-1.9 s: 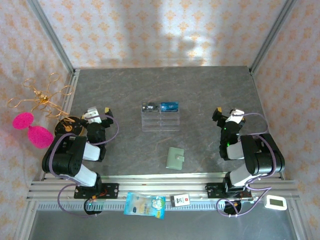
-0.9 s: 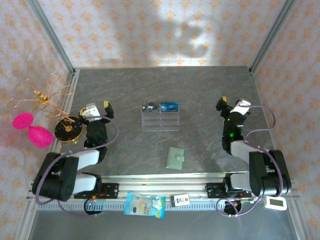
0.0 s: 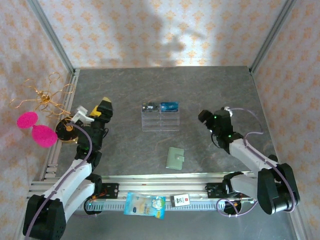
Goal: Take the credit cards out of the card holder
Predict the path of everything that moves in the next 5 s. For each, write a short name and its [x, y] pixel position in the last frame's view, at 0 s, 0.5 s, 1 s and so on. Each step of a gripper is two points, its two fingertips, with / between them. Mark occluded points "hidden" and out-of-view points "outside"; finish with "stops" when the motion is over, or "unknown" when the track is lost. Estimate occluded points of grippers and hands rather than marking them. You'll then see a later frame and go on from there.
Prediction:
green card holder: [175, 158] [175, 158] [175, 158] [175, 158] [171, 160] [170, 160] [167, 147] [165, 134] [163, 133] [161, 131] [159, 130]
robot's left gripper: [98, 106]/[105, 98] [146, 136]/[155, 135] [157, 152]/[164, 153] [159, 156]/[165, 157] [168, 158]/[171, 159] [168, 157]/[172, 158] [157, 145]/[167, 149] [156, 138]/[162, 141] [158, 138]/[158, 138] [156, 134]/[156, 134] [156, 135]/[156, 135]
robot's right gripper: [203, 114]/[214, 123] [185, 143]/[192, 146] [180, 152]/[186, 154] [180, 153]/[184, 155] [174, 155]/[179, 156] [175, 155]/[175, 155] [174, 133]/[174, 133] [170, 129]/[170, 129] [165, 124]/[169, 124] [162, 124]/[171, 125] [156, 126]/[165, 126]

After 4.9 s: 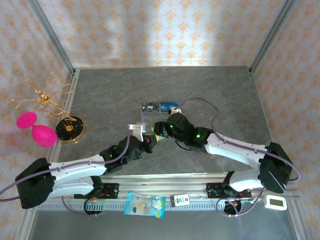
green card holder: [159, 130] [159, 131] [159, 133] [159, 137] [159, 141] [160, 140] [161, 141] [163, 148] [161, 151] [158, 151] [157, 151]
robot's left gripper: [156, 135]/[156, 135] [155, 136]/[155, 136] [155, 138]/[156, 138] [156, 139]/[156, 139] [157, 146]/[157, 146] [158, 145]/[158, 145] [158, 146]/[158, 146] [153, 155]/[160, 154] [137, 139]/[149, 137] [136, 142]/[147, 140] [142, 145]/[149, 144]
robot's right gripper: [157, 126]/[166, 126] [160, 127]/[162, 127] [163, 129]/[163, 129] [176, 139]/[176, 139] [170, 142]/[178, 143] [165, 140]/[171, 140] [170, 139]/[170, 139] [174, 147]/[174, 147] [156, 142]/[156, 142] [178, 149]/[178, 149] [177, 149]/[184, 150]

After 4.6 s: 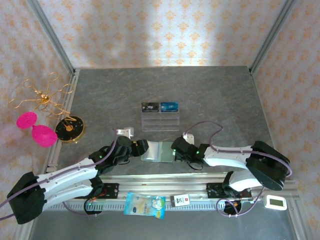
robot's left gripper: [138, 143]/[147, 142] [143, 145]/[149, 145] [141, 145]/[148, 144] [138, 144]/[145, 143] [133, 139]/[146, 136] [124, 136]/[138, 133] [123, 138]/[137, 134] [123, 138]/[137, 134] [130, 144]/[138, 142] [146, 148]/[146, 148] [148, 149]/[148, 149]
robot's right gripper: [181, 152]/[181, 152] [175, 145]/[183, 145] [160, 145]/[163, 145] [167, 150]/[170, 150] [156, 148]/[165, 146] [147, 150]/[159, 147] [147, 151]/[159, 147] [147, 152]/[159, 149] [153, 150]/[155, 149] [154, 149]/[155, 149] [157, 150]/[162, 149]

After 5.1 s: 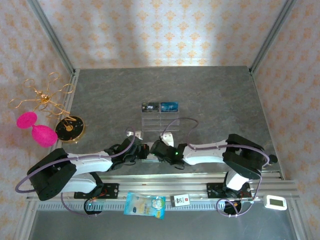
robot's left gripper: [149, 149]/[149, 149] [150, 149]/[150, 149] [149, 149]/[149, 149] [148, 148]/[148, 148] [147, 150]/[147, 150] [148, 150]/[148, 150] [147, 152]/[147, 152] [148, 149]/[148, 149] [152, 152]/[152, 152] [156, 151]/[156, 151] [155, 151]/[155, 151]
robot's right gripper: [161, 151]/[166, 150] [175, 148]/[181, 148] [164, 149]/[166, 149] [161, 149]/[163, 149] [158, 150]/[160, 150] [158, 150]/[160, 150] [162, 151]/[162, 151] stops

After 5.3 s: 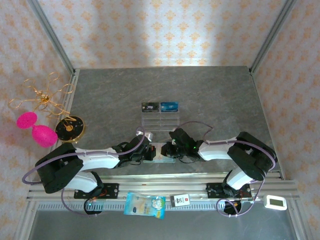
pale pink credit card: [158, 151] [160, 152] [162, 152] [166, 139] [171, 125] [170, 111] [150, 102] [150, 110] [151, 108] [152, 109] [151, 111]
robot's left gripper: [155, 151]/[155, 151] [153, 151]/[153, 151] [158, 147]/[158, 147] [158, 150]/[158, 150] [159, 149]/[159, 149] [140, 130]/[155, 129] [125, 126]/[142, 124] [116, 122]/[134, 118] stops
robot's right gripper: [162, 152]/[162, 152] [167, 153]/[167, 153] [167, 153]/[167, 153] [165, 152]/[167, 153] [174, 145]/[174, 145] [174, 109]/[174, 109] [151, 100]/[151, 100] [153, 110]/[153, 110] [153, 106]/[153, 106] [154, 109]/[154, 109] [153, 112]/[153, 112]

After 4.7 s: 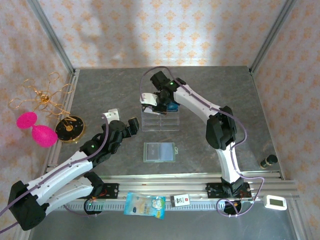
robot's left gripper: [115, 122]/[133, 119] [116, 123]/[134, 119] [116, 123]/[134, 119] [119, 123]/[134, 120] [122, 123]/[137, 120] [123, 123]/[138, 120] [123, 124]/[138, 120] stops
robot's right gripper: [154, 110]/[154, 110] [150, 111]/[150, 107] [143, 105]/[146, 99] [145, 101]/[148, 95] [146, 110]/[148, 104] [149, 111]/[151, 106] [145, 105]/[148, 101] [145, 101]/[148, 99] [152, 108]/[156, 106] [151, 107]/[155, 105] [150, 109]/[151, 108]

